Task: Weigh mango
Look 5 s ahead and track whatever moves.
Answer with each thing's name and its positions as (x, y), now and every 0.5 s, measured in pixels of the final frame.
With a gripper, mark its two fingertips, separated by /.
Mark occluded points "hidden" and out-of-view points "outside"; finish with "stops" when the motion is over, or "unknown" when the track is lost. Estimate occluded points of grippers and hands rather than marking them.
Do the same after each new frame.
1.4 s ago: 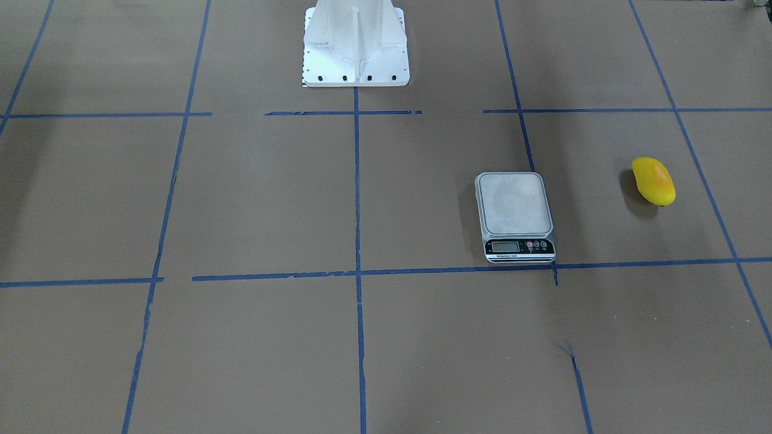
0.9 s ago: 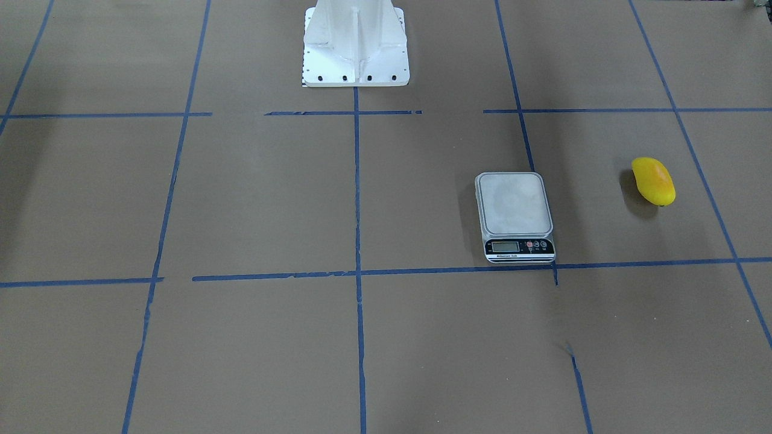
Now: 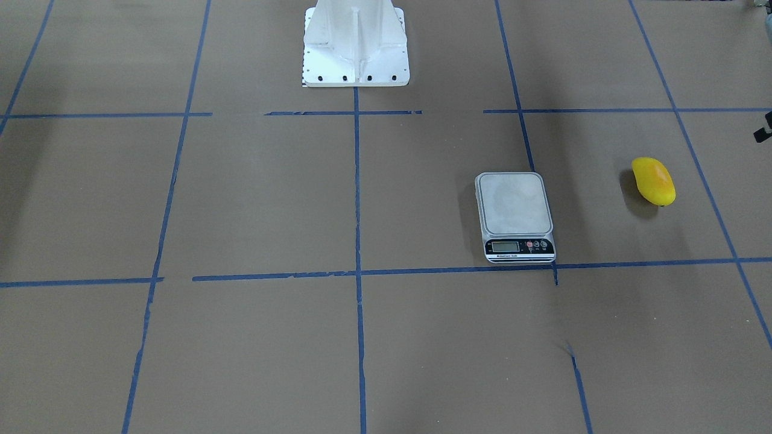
yellow mango: (654, 181) (654, 181) (654, 181) (654, 181) (628, 185) (599, 191) (573, 195) (554, 196) (534, 197) (521, 198) (523, 199)
robot's left gripper: outside/(756, 138) (720, 163)/(684, 161) (682, 184)/(646, 183) (667, 186)/(632, 186) (652, 184)/(628, 185) (625, 190)/(599, 191) (565, 203)/(537, 203) (534, 202)/(507, 202) (532, 203)/(505, 202) (532, 204)/(505, 203) (543, 204)/(502, 202)

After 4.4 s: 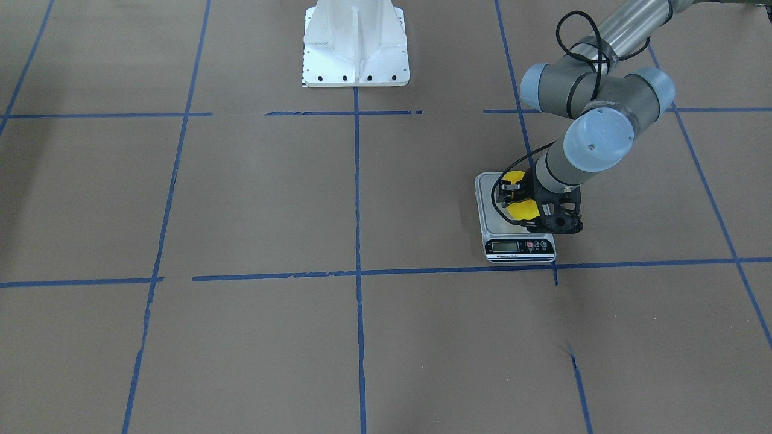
robot's left gripper: (531, 204)/(504, 203) (537, 203)/(503, 202) (571, 210)/(528, 210) (697, 201)/(648, 201) outside outside outside outside outside stops

